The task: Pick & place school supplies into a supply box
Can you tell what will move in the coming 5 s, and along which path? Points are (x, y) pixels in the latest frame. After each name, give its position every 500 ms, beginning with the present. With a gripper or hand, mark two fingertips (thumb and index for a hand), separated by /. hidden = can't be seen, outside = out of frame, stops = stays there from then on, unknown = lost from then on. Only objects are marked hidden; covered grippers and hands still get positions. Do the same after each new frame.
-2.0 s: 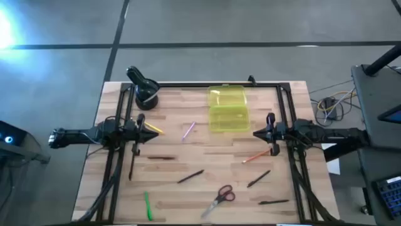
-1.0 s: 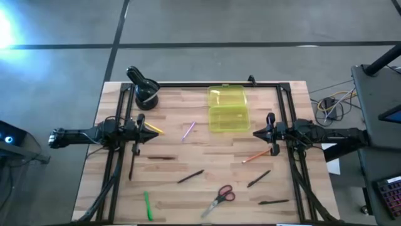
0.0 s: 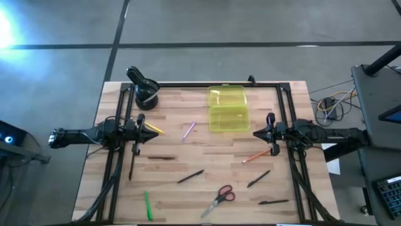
robot's left gripper: (160, 136)/(160, 136) (160, 136)/(160, 136) (160, 136)/(160, 136) (141, 120)/(141, 120) (83, 101)/(83, 101) (44, 87)/(44, 87) (73, 68)/(73, 68) (131, 63)/(131, 63) (158, 79)/(158, 79) (154, 88)/(154, 88) (153, 99)/(154, 102)
robot's right gripper: (253, 134)/(253, 134) (254, 133)/(254, 132) (262, 112)/(262, 112) (278, 98)/(277, 98) (279, 83)/(279, 83) (279, 68)/(279, 68) (289, 57)/(290, 57) (280, 67)/(280, 67) (277, 86)/(277, 86) (251, 99)/(251, 95) (238, 105)/(240, 99)

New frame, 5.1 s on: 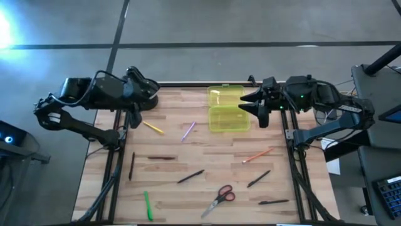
robot's left gripper: (153, 101)/(154, 105) (157, 107)/(159, 111) (166, 111)/(167, 116) (164, 113)/(168, 118) (155, 113)/(164, 125) (153, 130)/(155, 146) (154, 138)/(153, 152) (152, 136)/(150, 147) (154, 128)/(153, 136) (156, 128)/(155, 131) (157, 127)/(157, 130)
robot's right gripper: (239, 106)/(240, 100) (238, 113)/(240, 104) (238, 114)/(241, 104) (239, 115)/(241, 105) stops

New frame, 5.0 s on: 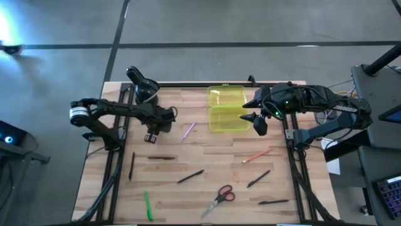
yellow pen: hidden (153, 127) (154, 127) (156, 125) (162, 121) (174, 123) (193, 119) (202, 109) (199, 100) stops
robot's left gripper: (157, 127)/(157, 130) (160, 123)/(160, 126) (160, 126)/(159, 129) (160, 127)/(160, 128) (167, 120)/(168, 121) (178, 120)/(178, 121) (194, 114)/(194, 115) (199, 110)/(199, 110) (193, 111)/(193, 111) (185, 109)/(185, 109) (195, 102)/(195, 107)
robot's right gripper: (240, 117)/(243, 108) (239, 116)/(241, 107) (239, 116)/(241, 107) (239, 116)/(242, 107) (239, 116)/(242, 107) (222, 125)/(224, 116) (209, 128)/(211, 119) (212, 120)/(216, 113) (213, 120)/(218, 113) (214, 116)/(218, 110) (236, 103)/(241, 99)

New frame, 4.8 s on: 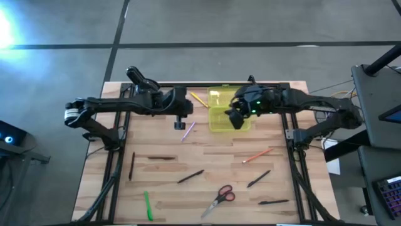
human hand: outside outside (197, 220)/(189, 222) (196, 214)/(190, 215) (194, 214)/(188, 213) (192, 213)/(185, 211) (187, 217)/(181, 216) (186, 214)/(179, 212) (188, 210)/(180, 205) (184, 212)/(176, 206) (181, 212)/(173, 207)
robot's left gripper: (193, 108)/(193, 109) (202, 93)/(201, 99) (207, 84)/(206, 90) (205, 86)/(205, 89) (206, 94)/(206, 94) (201, 97)/(201, 97) (195, 103)/(195, 103) (197, 99)/(197, 99) (197, 97)/(196, 100) (193, 100)/(191, 103) (193, 99)/(192, 103)
robot's right gripper: (226, 111)/(230, 106) (248, 98)/(252, 94) (252, 98)/(256, 95) (252, 98)/(256, 94) (255, 97)/(259, 93) (258, 95)/(261, 92) stops

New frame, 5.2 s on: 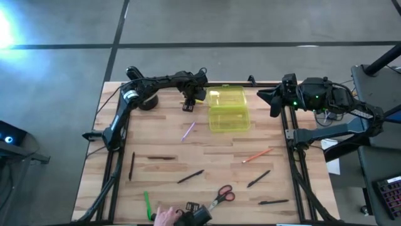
yellow pen: (192, 102) (191, 107) (191, 114) (191, 114) (191, 113) (191, 113) (191, 113) (192, 115) (192, 116) (193, 109) (201, 98)
human hand: (180, 212)/(172, 207) (176, 220)/(171, 215) outside outside (173, 225)/(168, 219) (171, 225)/(166, 221) outside outside outside outside outside
robot's left gripper: (193, 101)/(192, 105) (191, 109)/(191, 111) (192, 115)/(192, 115) (192, 112)/(192, 112) (191, 107)/(191, 108) (188, 110)/(188, 114) (186, 115)/(186, 118) (187, 116)/(187, 117) (186, 116)/(186, 117) (187, 111)/(187, 111) (195, 97)/(195, 97)
robot's right gripper: (257, 94)/(258, 92) (256, 93)/(257, 91) (256, 93)/(257, 92) (255, 95)/(256, 94) (255, 97)/(256, 95) (255, 97)/(256, 95) (255, 97)/(256, 95) (255, 95)/(256, 94) (255, 97)/(255, 96) (255, 97)/(255, 96) (247, 100)/(247, 98)

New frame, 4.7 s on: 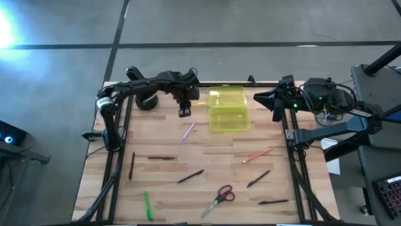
yellow pen: (194, 105) (206, 93) (217, 88) (221, 87) (221, 87) (221, 88) (223, 88) (224, 86) (229, 89) (231, 97) hidden
robot's left gripper: (189, 106)/(189, 106) (200, 90)/(200, 91) (214, 95)/(214, 95) (218, 93)/(218, 93) (219, 94)/(219, 94) (219, 95)/(219, 96) (219, 95)/(219, 96) (218, 89)/(219, 94) (209, 76)/(211, 84) (169, 50)/(173, 57) (152, 49)/(156, 55)
robot's right gripper: (253, 98)/(254, 96) (240, 100)/(241, 98) (224, 101)/(226, 95) (225, 89)/(228, 83) (222, 89)/(224, 83) (214, 90)/(216, 87) (215, 89)/(216, 88) (216, 87)/(217, 86) (223, 88)/(223, 87) (227, 101)/(227, 100) (222, 119)/(222, 119)

